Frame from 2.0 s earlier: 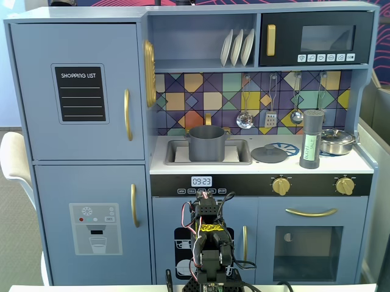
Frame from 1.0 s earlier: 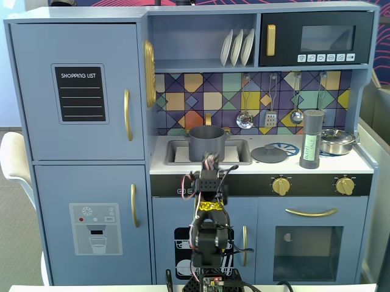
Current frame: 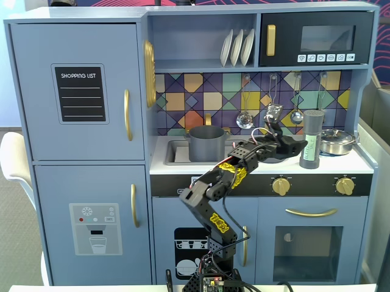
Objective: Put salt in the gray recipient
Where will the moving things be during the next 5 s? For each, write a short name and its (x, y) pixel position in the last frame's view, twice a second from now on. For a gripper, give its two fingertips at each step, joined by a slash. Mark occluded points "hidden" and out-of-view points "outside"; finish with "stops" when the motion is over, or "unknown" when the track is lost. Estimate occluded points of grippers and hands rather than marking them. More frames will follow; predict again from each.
gray salt shaker with green label: (311, 139) (311, 139) (311, 139) (313, 139) (291, 119) (220, 100) (200, 96) (192, 99) (195, 102) (191, 96) (199, 108)
black robot gripper: (308, 143)/(305, 141) (319, 142)/(306, 138) (331, 141)/(307, 136) (327, 134)/(305, 131) (305, 119)/(283, 111) (221, 107)/(220, 90) (195, 104)/(209, 91) (186, 107)/(203, 94) (188, 110)/(205, 98) (184, 103)/(200, 89) (193, 116)/(209, 102)

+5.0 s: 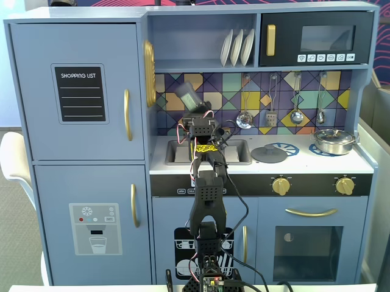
gray salt shaker with green label: (199, 108) (186, 92) (269, 103) (302, 112) (307, 127) (307, 132) (307, 137) (310, 139) stops
black robot gripper: (193, 116)/(209, 102) (182, 100)/(193, 81) (273, 110)/(261, 91) (318, 109)/(294, 105) (322, 122)/(298, 119) (322, 126)/(298, 124) (321, 131)/(297, 128) (324, 136)/(301, 133) (312, 147)/(289, 142) (251, 172)/(245, 168) (216, 194)/(212, 193)

